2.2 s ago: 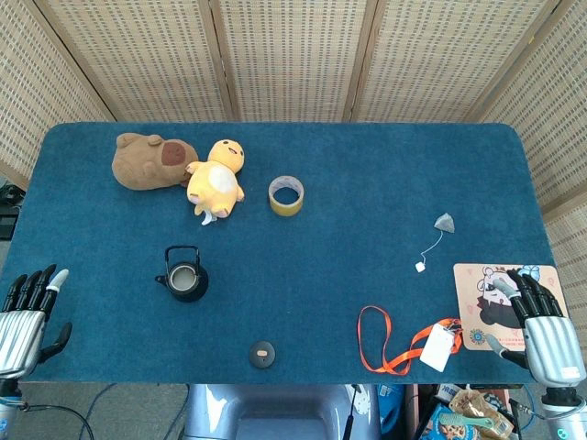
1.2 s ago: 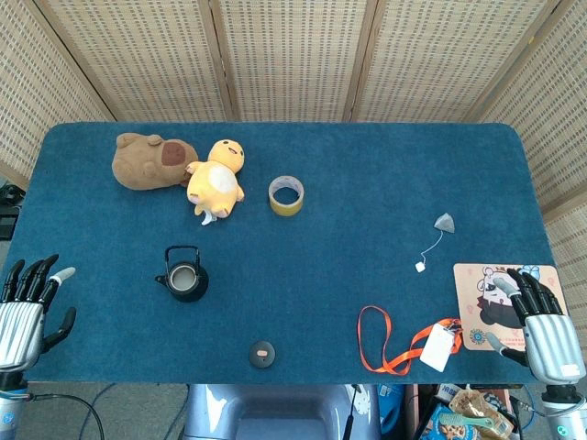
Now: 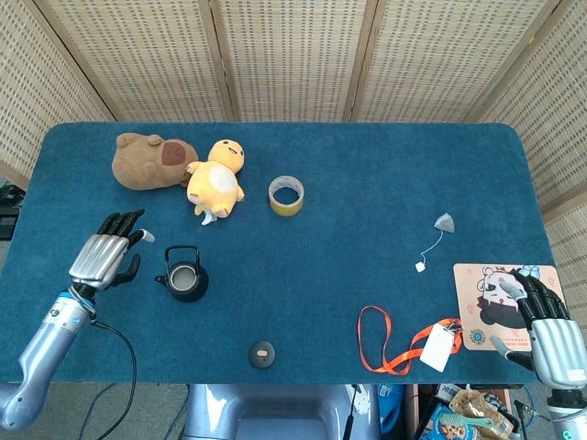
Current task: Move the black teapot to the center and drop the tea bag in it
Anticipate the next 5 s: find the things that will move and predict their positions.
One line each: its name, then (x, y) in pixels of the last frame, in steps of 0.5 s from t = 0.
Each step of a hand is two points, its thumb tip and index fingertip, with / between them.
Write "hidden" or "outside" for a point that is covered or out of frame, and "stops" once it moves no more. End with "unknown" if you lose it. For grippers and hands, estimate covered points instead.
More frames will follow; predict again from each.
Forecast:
black teapot: (186, 279) (186, 279) (186, 279) (186, 282) (186, 287) (187, 290) (187, 291) (187, 291) (188, 291) stops
left robot hand: (138, 256)/(152, 239) (148, 247)/(166, 237) (162, 249)/(178, 241) (174, 253)/(189, 248) (180, 260)/(193, 256) (182, 268)/(194, 263) (177, 277)/(188, 270) (173, 281)/(183, 275) stops
right robot hand: (493, 338)/(501, 283) (495, 340)/(504, 285) (498, 340)/(506, 285) (500, 341)/(509, 285) stops

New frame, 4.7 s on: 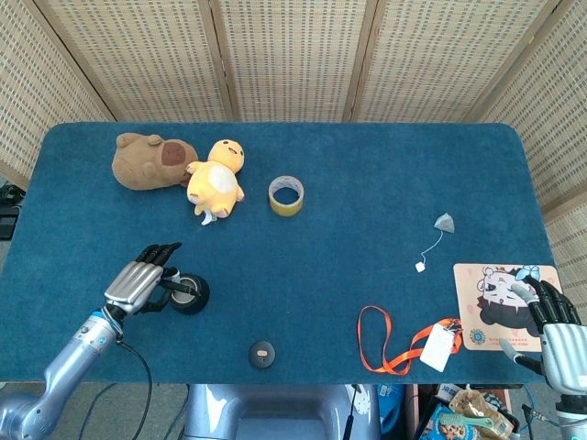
black teapot: (188, 293) (194, 289) (205, 283) (228, 273) (265, 268) (304, 270) (311, 271) (315, 287) (318, 298) (317, 298) (321, 290)
left robot hand: (170, 287)/(178, 280) (174, 282)/(183, 275) (186, 275)/(194, 268) (216, 263)/(224, 257) (255, 254)/(264, 248) (295, 255)/(305, 248) (316, 267)/(325, 260) (320, 279)/(328, 273) (319, 286)/(327, 280) (319, 288)/(353, 257) (318, 283)/(355, 248)
right robot hand: (502, 341)/(513, 286) (503, 342)/(514, 287) (501, 342)/(511, 287) (493, 343)/(501, 288) (484, 346)/(490, 291) (485, 346)/(491, 291) (488, 346)/(494, 291) stops

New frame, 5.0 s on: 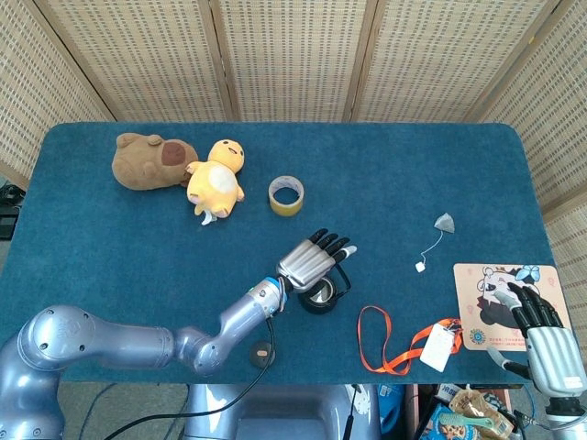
left robot hand: (318, 283)/(355, 248) (309, 283)/(343, 245) (274, 280)/(305, 236) (195, 281)/(215, 232) (115, 306)/(119, 253) (82, 319)/(78, 265) (83, 312)/(82, 257) (85, 304)/(84, 249) (85, 301)/(84, 246) stops
right robot hand: (489, 348)/(496, 292) (489, 345)/(496, 290) (488, 340)/(493, 285) (480, 330)/(483, 276) (468, 317)/(466, 261) (441, 296)/(433, 244) (433, 287)/(421, 247) (430, 282)/(420, 252) (424, 273)/(419, 255) stops

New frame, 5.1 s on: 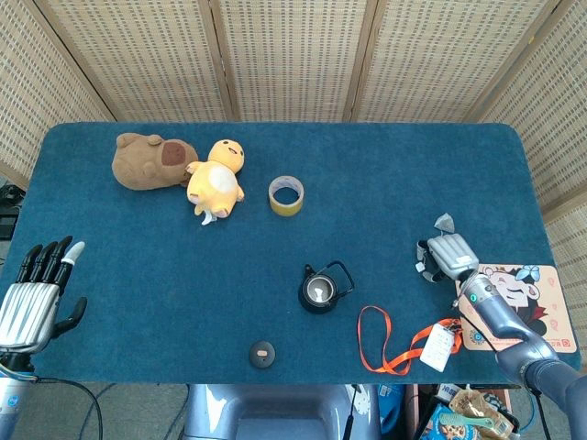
tea bag with string and tag: (443, 226) (443, 226) (443, 226) (443, 226) (443, 226) (443, 226) (443, 226) (443, 226) (443, 226) (443, 226) (436, 240)
right robot hand: (422, 271)/(419, 258) (421, 270)/(419, 259) (421, 270)/(419, 260) (421, 270)/(419, 263) (421, 270)/(420, 264) (420, 270)/(419, 265) (419, 270)/(419, 265) (419, 268)/(419, 264) (420, 266)/(420, 262) (422, 262)/(422, 259) (418, 258)/(418, 254)

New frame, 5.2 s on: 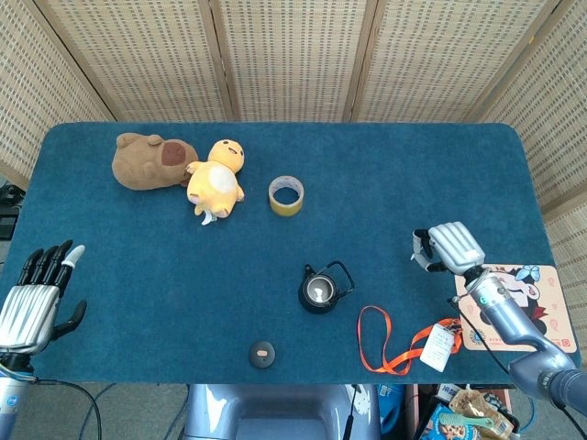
tea bag with string and tag: (431, 249) (386, 278) (386, 280) (353, 285) (340, 285) (331, 283) (319, 296) stops
left robot hand: (84, 302)/(83, 247) (84, 304)/(83, 249) (83, 306)/(83, 251) (82, 308)/(82, 253) (82, 311)/(83, 257) (83, 314)/(85, 260) (79, 317)/(81, 264) stops
right robot hand: (415, 257)/(415, 252) (405, 261)/(405, 257) (382, 276)/(382, 270) (367, 273)/(367, 268) (353, 273)/(353, 268) (341, 273)/(339, 269) (330, 278)/(328, 273) (327, 278)/(325, 273) (328, 290)/(325, 285) (330, 304)/(326, 300) (333, 315)/(327, 310)

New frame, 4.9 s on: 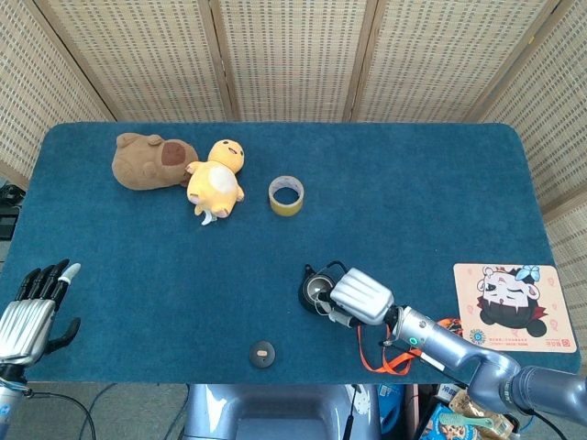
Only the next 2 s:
left robot hand: (78, 319)/(79, 265) (75, 318)/(77, 264) (67, 316)/(63, 262) (62, 317)/(56, 264) (78, 317)/(76, 265)
right robot hand: (332, 314)/(327, 310) (336, 315)/(325, 311) (361, 289)/(338, 265) (417, 280)/(405, 246) (457, 290)/(451, 254)

